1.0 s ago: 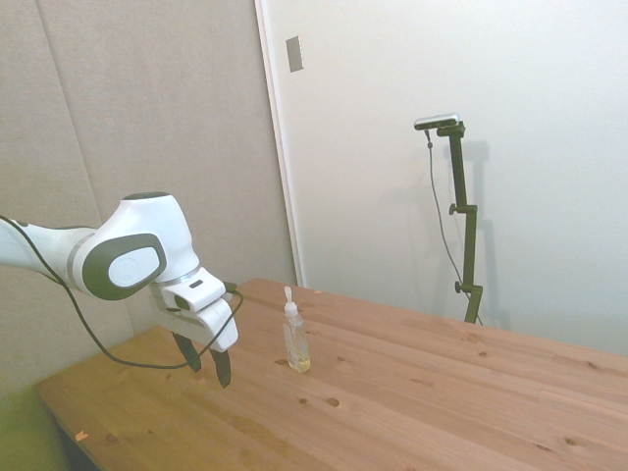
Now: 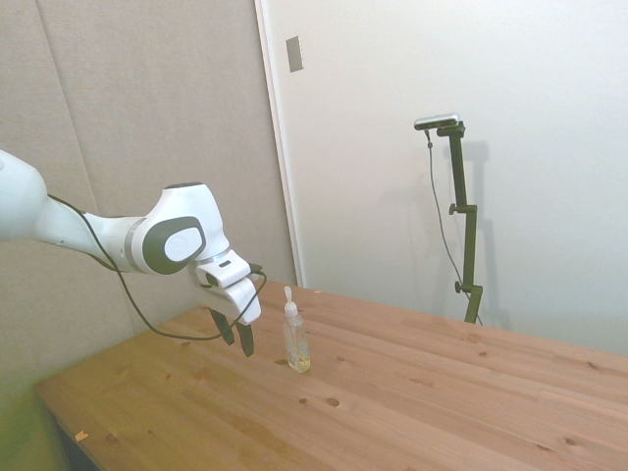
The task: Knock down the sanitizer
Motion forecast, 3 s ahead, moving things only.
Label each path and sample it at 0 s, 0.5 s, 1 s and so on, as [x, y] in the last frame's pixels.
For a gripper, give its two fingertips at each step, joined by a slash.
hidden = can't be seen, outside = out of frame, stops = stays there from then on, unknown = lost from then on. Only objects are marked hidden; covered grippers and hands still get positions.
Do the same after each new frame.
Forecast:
clear sanitizer pump bottle: [296, 337] [296, 337] [296, 337] [318, 339] [336, 341] stops
gripper: [250, 350]/[231, 339] [257, 346]/[245, 339] [265, 341]/[264, 340] [287, 328]/[287, 328] [315, 319]/[315, 319] [324, 315]/[324, 315] [295, 320]/[295, 320]

